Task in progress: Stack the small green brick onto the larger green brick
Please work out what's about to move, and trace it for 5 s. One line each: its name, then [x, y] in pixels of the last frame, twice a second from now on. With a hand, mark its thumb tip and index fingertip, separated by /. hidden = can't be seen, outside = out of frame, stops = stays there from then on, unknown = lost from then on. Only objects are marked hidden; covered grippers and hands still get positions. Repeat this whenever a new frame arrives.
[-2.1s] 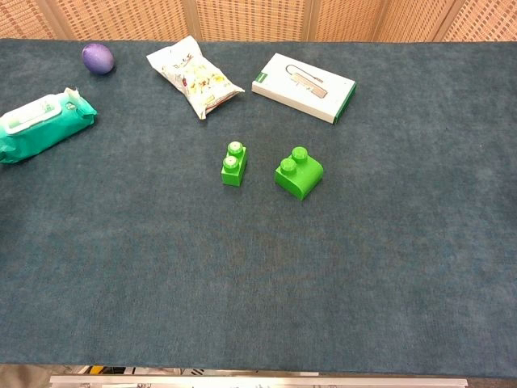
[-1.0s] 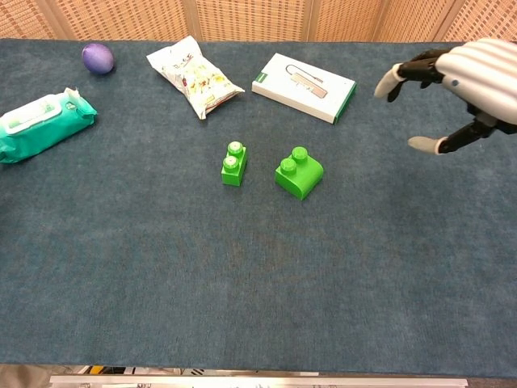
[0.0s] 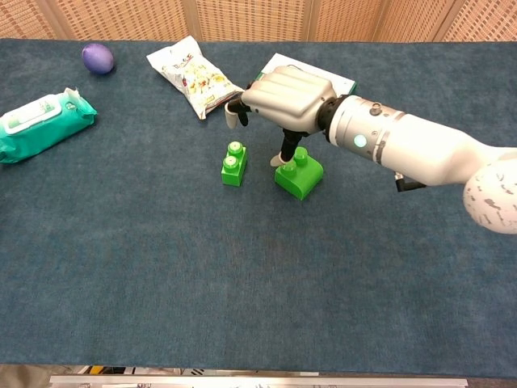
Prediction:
small green brick: [234, 164] [234, 164] [234, 164] [233, 163] [228, 159] [226, 157] [227, 155] [230, 146] [254, 139] [290, 138] [298, 144]
silver robot hand: [272, 162]/[232, 127] [254, 170]/[214, 138] [249, 173]/[209, 144] [240, 173]/[200, 144] [235, 169]/[197, 139] [233, 168]/[205, 144] [235, 165]/[218, 149] [238, 156]/[221, 138] [264, 150]/[246, 130] [300, 150]/[283, 130] [308, 155]/[290, 136]

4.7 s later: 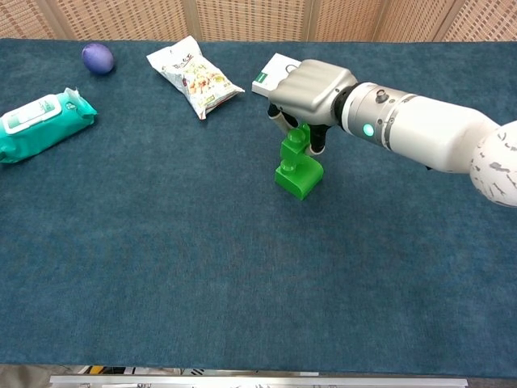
small green brick: [298, 141] [298, 146] [298, 150] [299, 152] [299, 154] [301, 156] [306, 157] [308, 158] stops
larger curved green brick: [299, 174] [299, 174] [299, 174] [301, 176] [303, 177] [305, 177] [309, 178] [311, 178] [312, 178] stops
silver robot hand: [308, 153]/[290, 133] [307, 156]/[290, 137] [307, 159]/[290, 140] [308, 161]/[291, 143] [307, 162]/[291, 144] [310, 164]/[293, 146] [315, 164]/[297, 146] [318, 165]/[300, 147] [320, 166]/[301, 149] [321, 168]/[302, 151] [321, 170]/[302, 153]

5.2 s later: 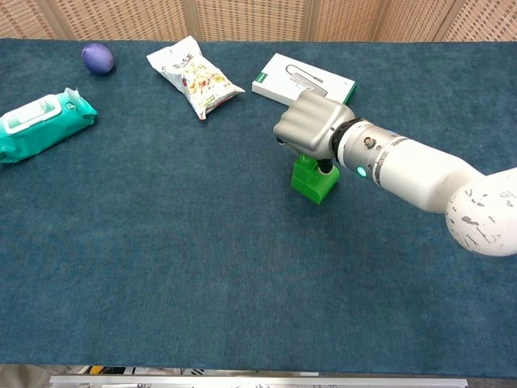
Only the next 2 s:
silver robot hand: [321, 171]/[302, 154] [322, 173]/[304, 156] [324, 173]/[262, 124] [390, 118]/[356, 76] outside

